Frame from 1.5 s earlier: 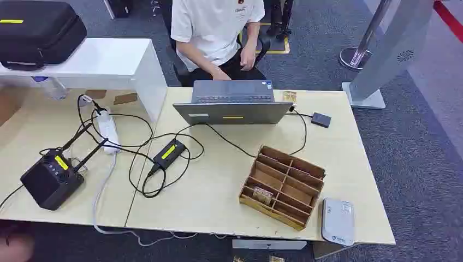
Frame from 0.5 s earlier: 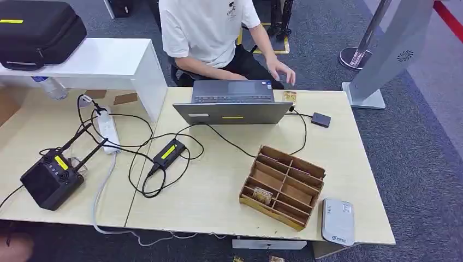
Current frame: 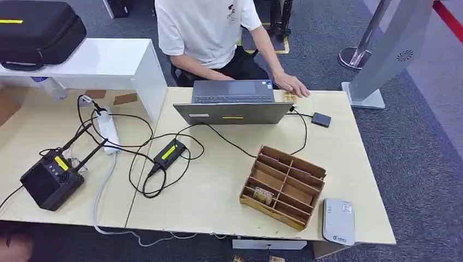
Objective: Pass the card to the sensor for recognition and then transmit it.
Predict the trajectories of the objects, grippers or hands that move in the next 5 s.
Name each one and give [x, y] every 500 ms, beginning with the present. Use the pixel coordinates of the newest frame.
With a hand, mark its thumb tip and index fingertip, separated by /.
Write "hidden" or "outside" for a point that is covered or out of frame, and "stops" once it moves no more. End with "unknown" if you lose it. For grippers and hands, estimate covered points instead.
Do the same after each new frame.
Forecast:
yellow-brown printed card: [289, 97] [299, 92] [308, 88] [318, 83] [351, 97] [349, 96] [344, 94] [342, 93] [347, 109] [362, 150] [370, 191]
robot hand: outside outside outside outside [367, 109]/[380, 66] [350, 108]/[361, 65] [344, 98]/[349, 78] [343, 95]/[346, 84] [347, 109]/[351, 99] [363, 151]/[366, 142] [370, 193]/[372, 184]
human hand on the right: [291, 90]/[301, 96] [299, 86]/[309, 91] [307, 82]/[317, 86] [315, 78]/[325, 80] [345, 91]/[351, 91] [346, 99]/[350, 103] [337, 95]/[341, 97] [311, 79]/[315, 81] [280, 80]/[285, 83] [271, 87]/[279, 89] [271, 87]/[278, 89]

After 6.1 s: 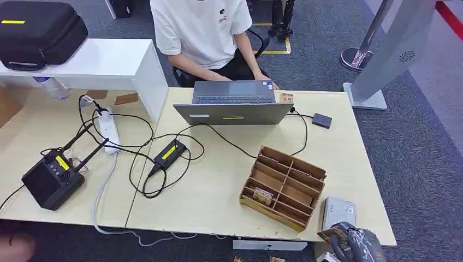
yellow-brown printed card: [334, 235] [343, 197] [352, 159] [351, 117] [307, 59] [298, 72] [288, 86] [283, 94] [284, 95] stops
robot hand: [333, 237]/[335, 227] [343, 198]/[346, 188] [353, 159]/[356, 150] [351, 117]/[355, 107] [307, 64]/[308, 51] [301, 90]/[306, 63] [295, 117]/[303, 75] [291, 141]/[299, 91] [291, 162]/[293, 115] [291, 183]/[287, 138] [290, 191]/[282, 147]
human hand on the right: [271, 87]/[278, 89] [276, 86]/[285, 86] [282, 85]/[292, 84] [287, 84]/[299, 80] [289, 85]/[307, 70] [286, 87]/[301, 79] [283, 88]/[296, 87] [280, 90]/[292, 94] [279, 93]/[292, 97] [278, 96]/[292, 99] [275, 94]/[286, 97]

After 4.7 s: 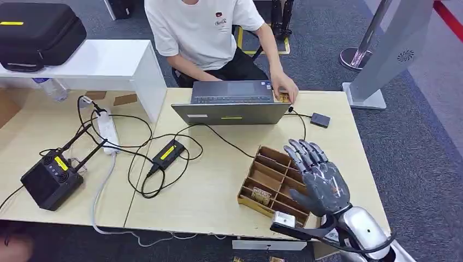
robot hand: [292, 192]/[285, 148] [288, 191]/[281, 146] [287, 189]/[279, 145] [293, 188]/[283, 143] [298, 186]/[284, 140] [295, 185]/[282, 139] [294, 185]/[280, 140] [297, 193]/[286, 147] [299, 194]/[290, 149] [300, 193]/[293, 147] [301, 190]/[297, 145]
human hand on the right: [278, 98]/[292, 101] [273, 92]/[283, 94] [269, 87]/[277, 89] stops

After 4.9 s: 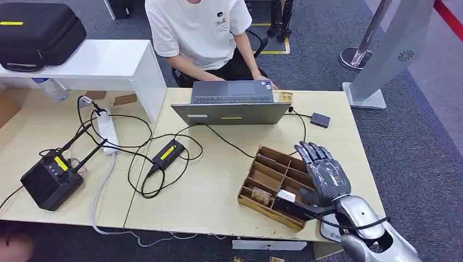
robot hand: [301, 191]/[296, 146] [304, 187]/[303, 142] [306, 183]/[311, 138] [308, 180]/[314, 137] [308, 179]/[315, 135] [308, 177]/[316, 134] [308, 175]/[317, 131] [307, 174]/[316, 131] [304, 174]/[312, 133] [303, 172]/[307, 141] [306, 170]/[307, 148]
human hand on the left: [224, 80]/[227, 85] [224, 80]/[227, 85] [224, 80]/[227, 85] [224, 80]/[227, 85] [224, 80]/[227, 85] [226, 80]/[230, 85] [236, 80]/[239, 85] [235, 80]/[238, 85] [230, 80]/[234, 85] stops

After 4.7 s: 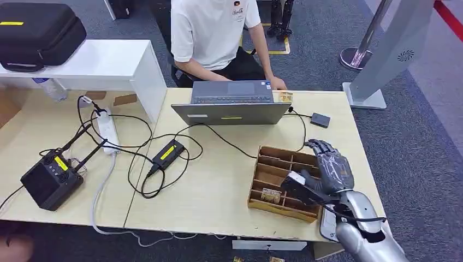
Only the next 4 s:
brown printed card: hidden hidden [311, 167] [312, 148] [309, 121] [302, 83] [295, 56] hidden hidden
wooden compartment organizer: [289, 184] [289, 189] [289, 194] stops
robot hand: [303, 172]/[305, 144] [308, 168]/[309, 151] [313, 165]/[312, 159] [314, 145]/[313, 137] [312, 118]/[311, 109] [305, 80]/[307, 70] [296, 53]/[297, 43] [297, 71]/[302, 33] [297, 82]/[305, 27]
human hand on the right: [274, 88]/[281, 90] [274, 88]/[281, 90] [274, 88]/[281, 90] [274, 88]/[282, 90] [275, 82]/[287, 84] [277, 65]/[300, 70] [286, 58]/[298, 48] [288, 79]/[298, 75] [289, 91]/[298, 92]

